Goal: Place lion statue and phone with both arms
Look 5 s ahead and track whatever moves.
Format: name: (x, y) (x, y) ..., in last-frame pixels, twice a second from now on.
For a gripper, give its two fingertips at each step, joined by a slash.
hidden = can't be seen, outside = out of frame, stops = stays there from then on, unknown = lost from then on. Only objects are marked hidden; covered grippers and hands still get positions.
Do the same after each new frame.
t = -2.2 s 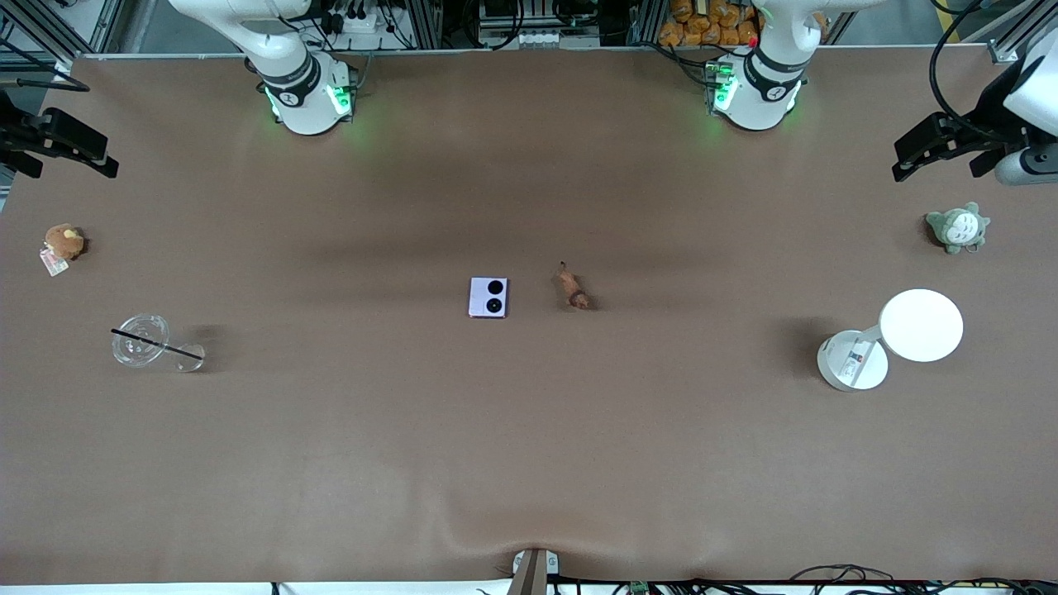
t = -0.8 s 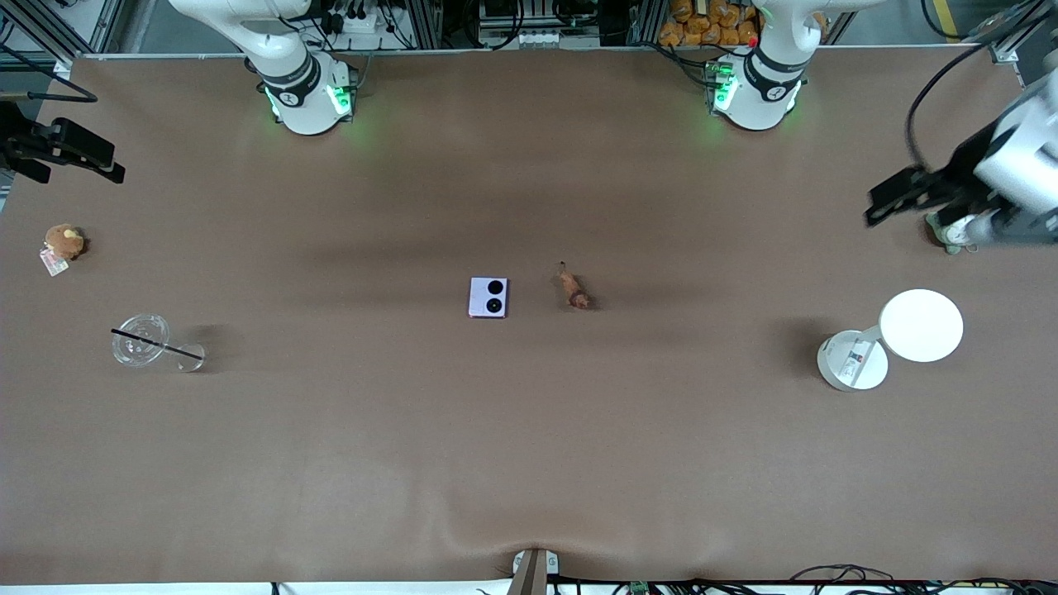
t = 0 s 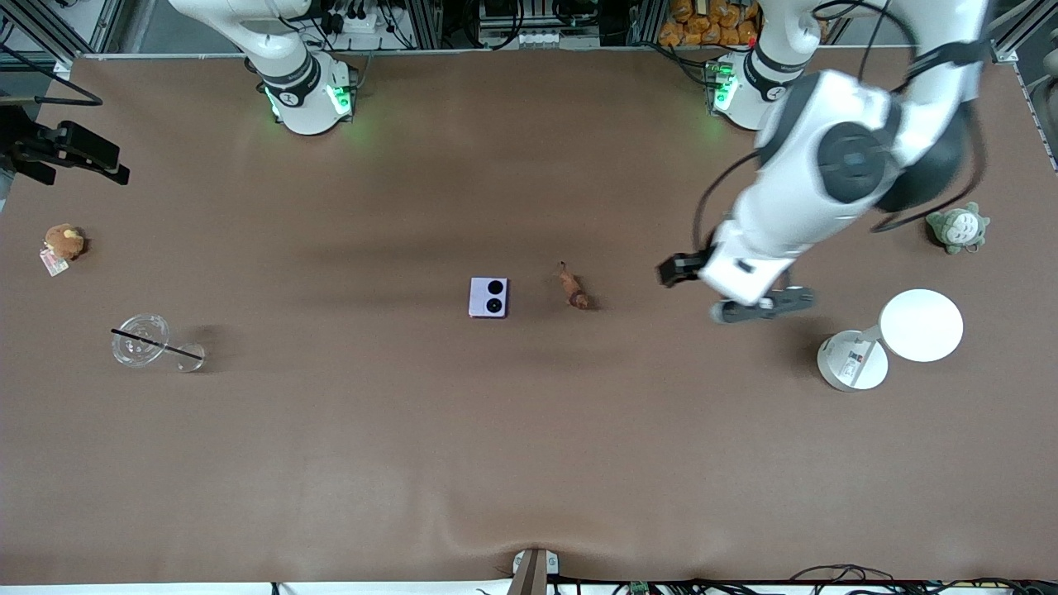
robot's left gripper: (672, 285)/(725, 275) (591, 287)/(637, 270) (559, 291)/(600, 272) (555, 301)/(587, 285) (564, 299)/(579, 292) (594, 320)/(610, 314) (670, 346)/(687, 342) (717, 357)/(735, 356) (767, 372)/(785, 372) (780, 373)/(798, 374) (783, 374)/(801, 374)
robot's right gripper: (58, 178)/(125, 178) (66, 182)/(133, 181) (70, 183)/(137, 182) (121, 215)/(180, 211) (235, 269)/(290, 265) (319, 295)/(369, 301) (396, 307)/(441, 319) (434, 318)/(478, 323) (454, 315)/(496, 317) (459, 313)/(501, 314) (465, 311)/(506, 313)

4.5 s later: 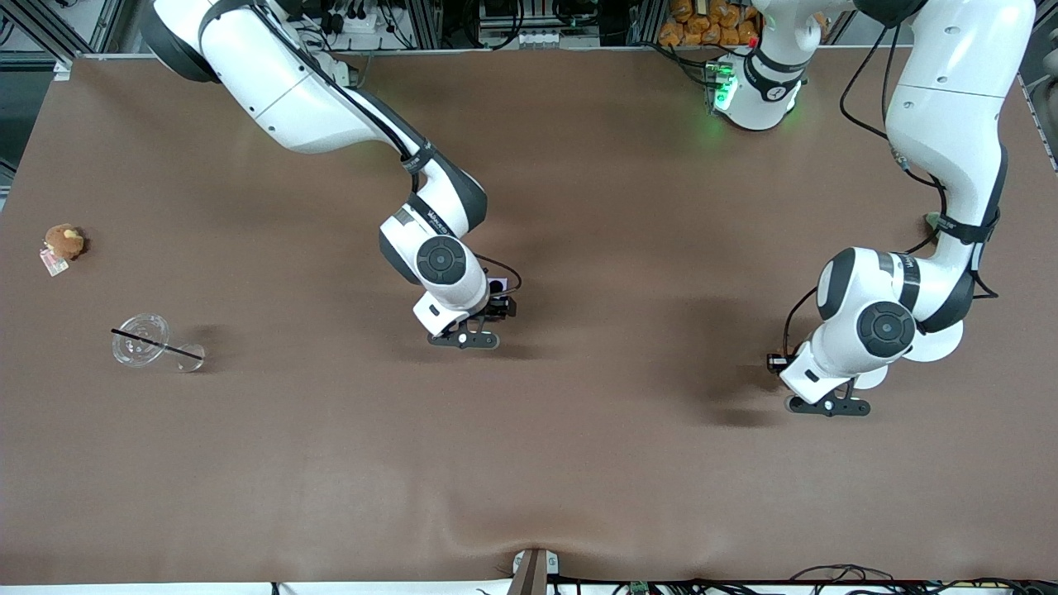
lavender flip phone: (488, 297) (488, 297) (488, 297) (469, 315) (375, 359) (269, 360) (248, 350) (256, 357) (266, 362) stops
robot's left gripper: (781, 373)/(799, 374) (782, 374)/(803, 374) (776, 376)/(824, 377) (794, 362)/(848, 361) (824, 327)/(885, 324) (848, 298)/(915, 293) (867, 258)/(934, 253) (906, 240)/(978, 240) (874, 217)/(947, 216) (877, 182)/(951, 180) (885, 187)/(957, 184)
robot's right gripper: (459, 313)/(501, 314) (465, 310)/(506, 312) (463, 308)/(504, 310) (458, 319)/(494, 321) (349, 378)/(388, 380) (243, 380)/(282, 378) (226, 368)/(264, 366) (231, 375)/(268, 373) (243, 376)/(283, 374) (225, 385)/(269, 383) (142, 359)/(198, 358)

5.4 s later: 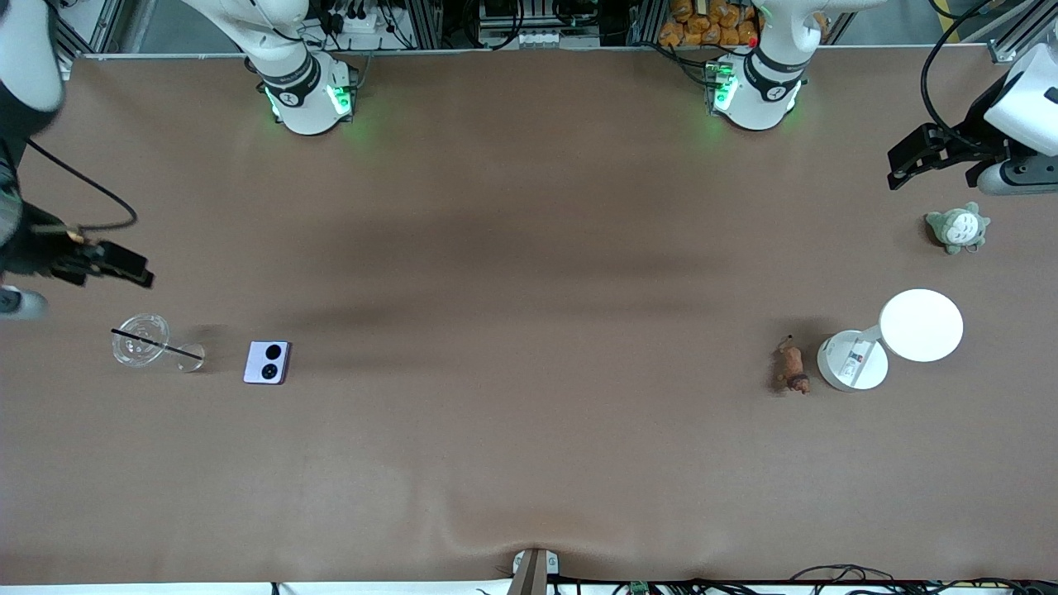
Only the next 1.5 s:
robot's right gripper: (89, 281)/(150, 283) (27, 211)/(96, 216) (28, 198)/(95, 201) (37, 198)/(102, 202)

